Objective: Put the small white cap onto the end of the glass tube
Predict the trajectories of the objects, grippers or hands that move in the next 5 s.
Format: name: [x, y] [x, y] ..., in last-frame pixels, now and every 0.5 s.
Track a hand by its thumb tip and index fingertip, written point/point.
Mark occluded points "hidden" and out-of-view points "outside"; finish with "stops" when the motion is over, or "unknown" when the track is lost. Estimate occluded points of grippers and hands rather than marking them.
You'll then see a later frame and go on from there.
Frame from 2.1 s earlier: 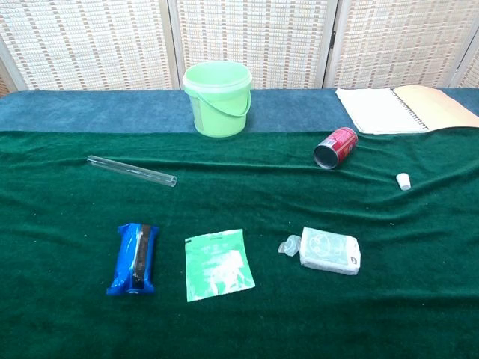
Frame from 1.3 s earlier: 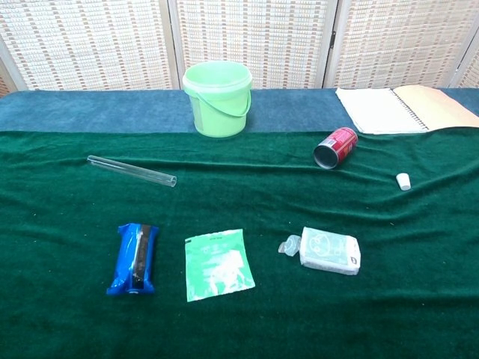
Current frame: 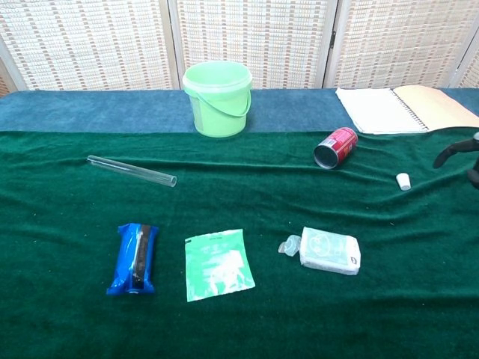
small white cap: [403, 182] [403, 182] [400, 186] [404, 191] [411, 191] stops
right robot hand: [469, 174]/[436, 165] [434, 177]/[404, 173] [425, 184]/[395, 179] [435, 190]/[402, 184] [447, 191]/[414, 184] [452, 169]/[418, 160] [453, 182]/[425, 147] [439, 188]/[419, 166] [425, 191]/[408, 177] [420, 190]/[407, 181] [416, 191]/[405, 183]

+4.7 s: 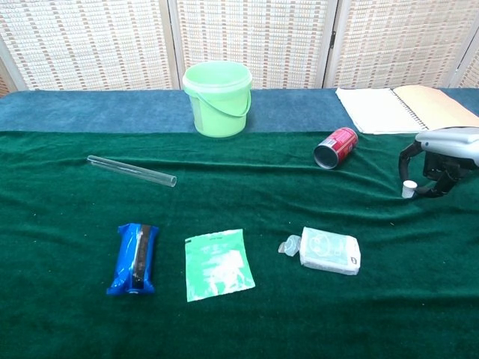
small white cap: [409, 189] [407, 190] [406, 168] [409, 141] [450, 126] [469, 120] [470, 124] [468, 126] [468, 122] [424, 94] [359, 78]
clear glass tube: [132, 171] [132, 171] [132, 171] [132, 171] [132, 171] [132, 171] [132, 171] [132, 171] [134, 167] [160, 158] [204, 146]
left robot hand: outside outside outside outside [121, 156]/[148, 130] [136, 165]/[156, 144] [130, 172]/[144, 158] [125, 175]/[135, 164] [125, 171]/[133, 162] [150, 165]/[158, 154] [194, 157]/[200, 146]
right robot hand: [417, 190]/[406, 182] [415, 191]/[405, 184] [415, 169]/[405, 159] [420, 141]/[409, 130] [460, 128]/[451, 115] [478, 123]/[472, 109] [478, 127]/[473, 113] [478, 128]/[471, 116] [478, 124]/[470, 111] [438, 95]/[425, 82] [374, 79]/[360, 65]

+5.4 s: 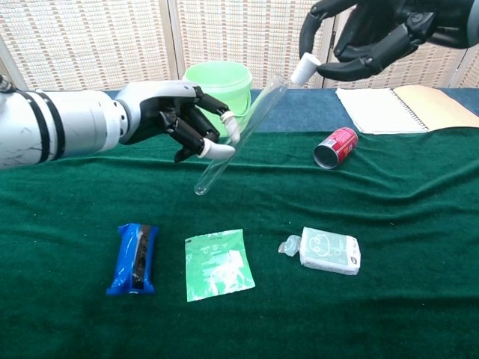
small white cap: [305, 69] [295, 73] [303, 81] [296, 89] [290, 92] [289, 97] [280, 101] [250, 153] [218, 180] [212, 190] [211, 195]
clear glass tube: [242, 135] [249, 147] [247, 149] [248, 149] [253, 147] [249, 144] [237, 144] [192, 160] [163, 175] [160, 182] [164, 187]
left robot hand: [231, 151]/[236, 141] [239, 163]/[242, 150] [237, 166]/[240, 153] [238, 165]/[242, 153] [243, 164]/[247, 152] [238, 161]/[242, 149] [225, 159]/[228, 147] [183, 168]/[187, 155] [157, 180]/[161, 168] [145, 176]/[152, 161] [127, 159]/[141, 137]
right robot hand: [320, 70]/[305, 55] [309, 73]/[295, 60] [317, 81]/[303, 67] [310, 89]/[295, 76] [302, 94]/[288, 80] [302, 101]/[289, 89] [309, 87]/[301, 99] [362, 74]/[352, 86] [417, 79]/[406, 91] [450, 83]/[439, 94] [478, 79]/[468, 90]

